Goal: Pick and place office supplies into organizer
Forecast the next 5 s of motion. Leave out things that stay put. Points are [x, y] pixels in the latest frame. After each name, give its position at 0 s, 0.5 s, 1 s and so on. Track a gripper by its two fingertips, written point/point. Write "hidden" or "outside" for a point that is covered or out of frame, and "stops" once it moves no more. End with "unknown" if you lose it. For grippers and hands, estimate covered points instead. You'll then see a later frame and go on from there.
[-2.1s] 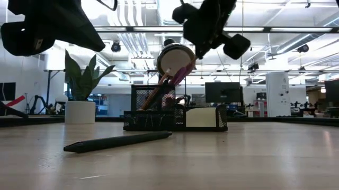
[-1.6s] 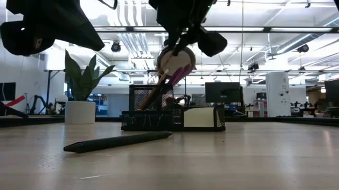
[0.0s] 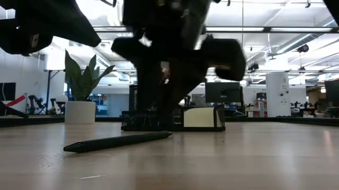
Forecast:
black pen: [118, 142] [138, 142] [140, 143] [140, 143] [150, 138] [165, 87] [171, 57] [171, 70] [165, 79] [151, 86] [146, 92]
black mesh desk organizer: [171, 112] [171, 112] [171, 112] [171, 112] [171, 112] [171, 112] [171, 112] [171, 112] [166, 113] [156, 113] [156, 113]
robot's left gripper: [96, 38]/[96, 38] [85, 26]/[85, 26] [82, 29]/[82, 29] [82, 31]/[82, 31] [82, 31]/[82, 31] [85, 27]/[85, 27] [90, 16]/[90, 16] [89, 19]/[89, 19] stops
robot's right gripper: [160, 118]/[144, 112] [171, 132]/[157, 128] [197, 127]/[180, 126] [185, 142]/[171, 139] [191, 150]/[187, 149] [185, 76]/[184, 75] [187, 50]/[186, 49] [188, 67]/[187, 67] [185, 68]/[183, 66] [176, 56]/[173, 53] [170, 20]/[167, 14]

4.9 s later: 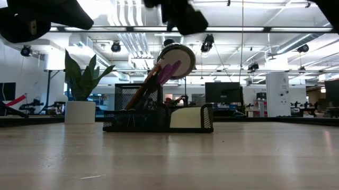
robot's left gripper: [89, 21]/[89, 21] [93, 14]/[93, 14] outside outside [109, 8]/[109, 8] [99, 16]/[99, 16] [82, 18]/[82, 18] [65, 21]/[65, 21] [68, 23]/[68, 23] stops
robot's right gripper: [169, 31]/[166, 26] [187, 24]/[190, 25] outside [253, 9]/[253, 11] [278, 27]/[279, 28] [293, 27]/[294, 30] [295, 22]/[295, 25] [298, 5]/[296, 8] outside [281, 6]/[278, 10] [269, 44]/[268, 46]

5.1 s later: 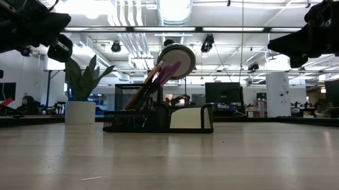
robot's left gripper: [68, 20]/[68, 20] [70, 20]/[70, 20] [71, 24]/[71, 24] [73, 29]/[73, 29] [74, 33]/[74, 33] [74, 33]/[74, 33] [77, 33]/[77, 33] [85, 39]/[85, 39] stops
robot's right gripper: [269, 45]/[267, 47] [262, 51]/[262, 52] [260, 57]/[261, 59] [260, 57]/[261, 58] [270, 43]/[267, 46] [268, 47]/[265, 49] stops

